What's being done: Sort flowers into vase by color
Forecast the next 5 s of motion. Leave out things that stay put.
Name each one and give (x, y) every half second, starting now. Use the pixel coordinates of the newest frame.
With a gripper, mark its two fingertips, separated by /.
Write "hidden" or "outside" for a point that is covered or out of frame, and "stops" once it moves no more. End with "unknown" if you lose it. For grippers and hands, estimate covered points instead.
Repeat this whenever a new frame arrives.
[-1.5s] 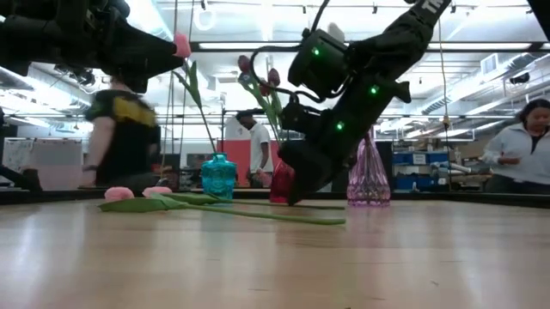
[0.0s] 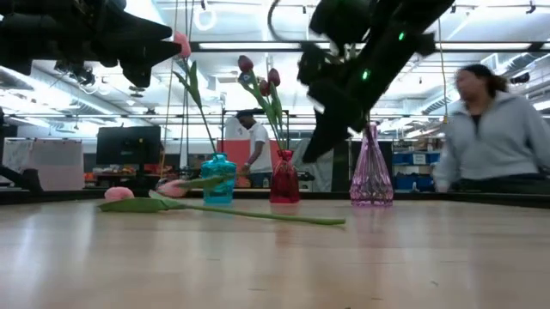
pink tulip: (235, 180) (242, 191) (249, 202) (249, 202) (249, 202) (258, 197) (252, 103) (232, 30) (226, 7) (228, 4) (229, 11)
robot's left gripper: (181, 48)/(172, 34) (177, 48)/(161, 28) (188, 75)/(176, 56) (192, 58)/(180, 39) (191, 68)/(178, 50) (189, 40)/(173, 18) (188, 46)/(173, 23) (224, 62)/(218, 44) (240, 31)/(233, 12) (239, 18)/(234, 3) (240, 14)/(240, 13)
robot's right gripper: (306, 161)/(306, 161) (298, 112)/(298, 112) (264, 101)/(266, 103) (235, 189)/(244, 186) (245, 211)/(255, 206) (256, 209)/(257, 209) (266, 99)/(266, 99) (234, 31)/(235, 31) (218, 0)/(219, 1) outside outside/(216, 1)

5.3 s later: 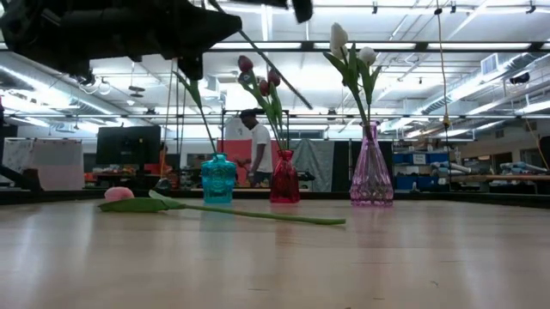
pink tulip: (229, 21) (212, 30) (200, 38) (196, 49) (197, 54) (199, 55) (206, 64) (207, 64) (208, 57) (213, 81) (214, 93)
robot's left gripper: (241, 22)/(241, 22) (222, 22)/(222, 22) (208, 41)/(208, 40) (202, 56)/(202, 56) (203, 71)/(203, 71) (205, 70)/(205, 70) (213, 82)/(213, 82) (213, 81)/(214, 81) (215, 74)/(216, 74) (218, 95)/(218, 95) (220, 129)/(222, 129)
robot's right gripper: outside outside (308, 39)/(313, 47) (310, 49)/(314, 57) (313, 62)/(316, 67) (312, 59)/(315, 65) (311, 57)/(315, 64) stops

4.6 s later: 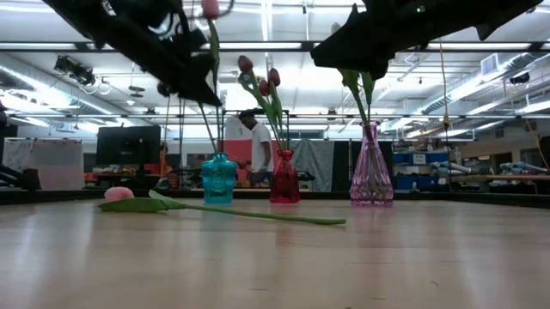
pink tulip: (214, 87) (213, 94) (213, 102) (212, 108) (212, 108) (212, 108) (212, 108) (213, 108) (214, 107) (224, 107) (225, 107)
pink tulip: (205, 208) (205, 208) (205, 208) (205, 208) (203, 208) (196, 208) (185, 206) (195, 124) (212, 21) (213, 0) (189, 0)
robot's left gripper: (221, 103)/(221, 103) (218, 128)/(223, 128) (202, 111)/(209, 109) (194, 94)/(201, 93) (191, 67)/(190, 60) (181, 42)/(175, 28) (172, 49)/(165, 34) (174, 51)/(168, 33) (204, 34)/(201, 10) (214, 4)/outside outside
robot's right gripper: (311, 56)/(315, 63) (311, 54)/(314, 61) (314, 48)/(317, 59) (305, 36)/(308, 49) (239, 125)/(250, 131) (194, 201)/(208, 199) (196, 213)/(203, 211) (230, 141)/(230, 141) (233, 18)/(233, 18) (223, 5)/(224, 6) (230, 2)/(239, 4)

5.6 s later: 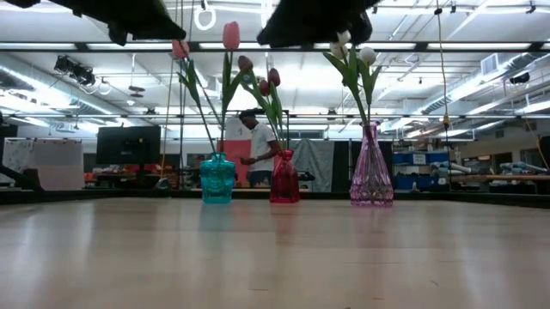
pink tulip: (179, 39) (187, 63) (201, 88) (210, 108) stops
robot's left gripper: (185, 35)/(185, 35) (193, 66)/(193, 66) (211, 103)/(212, 103) (213, 119)/(216, 119) (191, 94)/(195, 89) (174, 78)/(176, 71) (151, 68)/(152, 60) (149, 84)/(146, 73) (153, 104)/(152, 93) stops
robot's right gripper: (261, 40)/(272, 43) (265, 55)/(276, 59) (269, 35)/(279, 41) (299, 12)/(306, 18) (347, 27)/(350, 35) (383, 71)/(382, 80) (402, 87)/(401, 95) (405, 91)/(406, 99) stops

